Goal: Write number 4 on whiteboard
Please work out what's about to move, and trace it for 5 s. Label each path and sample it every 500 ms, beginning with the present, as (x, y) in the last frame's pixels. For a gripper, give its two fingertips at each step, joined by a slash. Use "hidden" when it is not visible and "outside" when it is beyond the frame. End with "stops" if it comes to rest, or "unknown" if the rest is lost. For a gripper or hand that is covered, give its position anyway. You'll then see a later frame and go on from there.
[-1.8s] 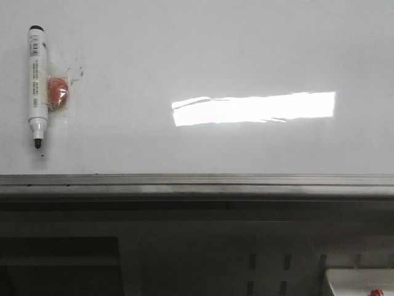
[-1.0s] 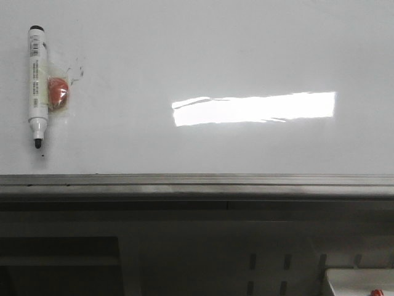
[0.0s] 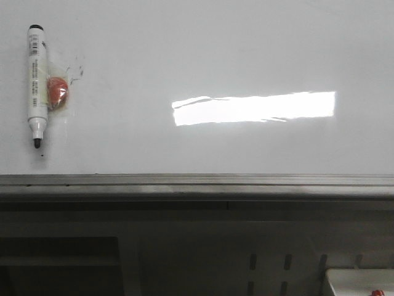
white marker with taped red magnet: (40, 86) (40, 86) (40, 86) (40, 86) (45, 86) (76, 61) (106, 60) (118, 66) (112, 65) (121, 18) (137, 0)
robot's left gripper: outside outside outside (19, 82)/(52, 78) (60, 100)/(78, 98) (84, 86)/(91, 87) (106, 88)/(110, 98) (109, 91)/(112, 103) (104, 81)/(110, 97) outside/(10, 30) outside
robot's right gripper: outside outside outside outside outside outside outside (104, 25)/(165, 27) (130, 28)/(145, 28) outside outside

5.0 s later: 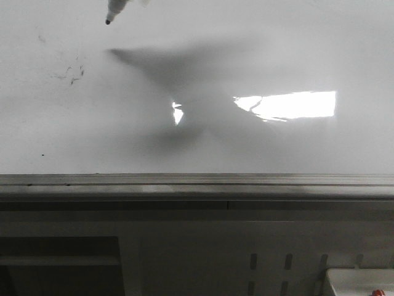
white marker with taped red magnet: (137, 0) (161, 17) (186, 34) (187, 56) (151, 86) (105, 71) (57, 45) (21, 38) (20, 53) (40, 78) (44, 83)
robot's left gripper: outside outside outside outside outside outside (48, 25)/(72, 60) (63, 43)/(69, 52) (47, 89)/(55, 87) (60, 91)/(68, 88) (48, 85)/(79, 72)
robot's right gripper: outside (146, 4)/(157, 4) (192, 21)/(202, 21) outside (164, 22)/(175, 22) (146, 55)/(157, 54) outside outside outside outside outside

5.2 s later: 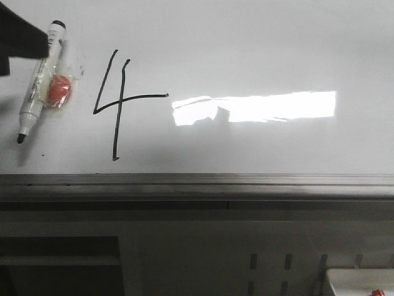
robot's left gripper: (30, 48)/(60, 33) outside outside outside outside outside outside stops

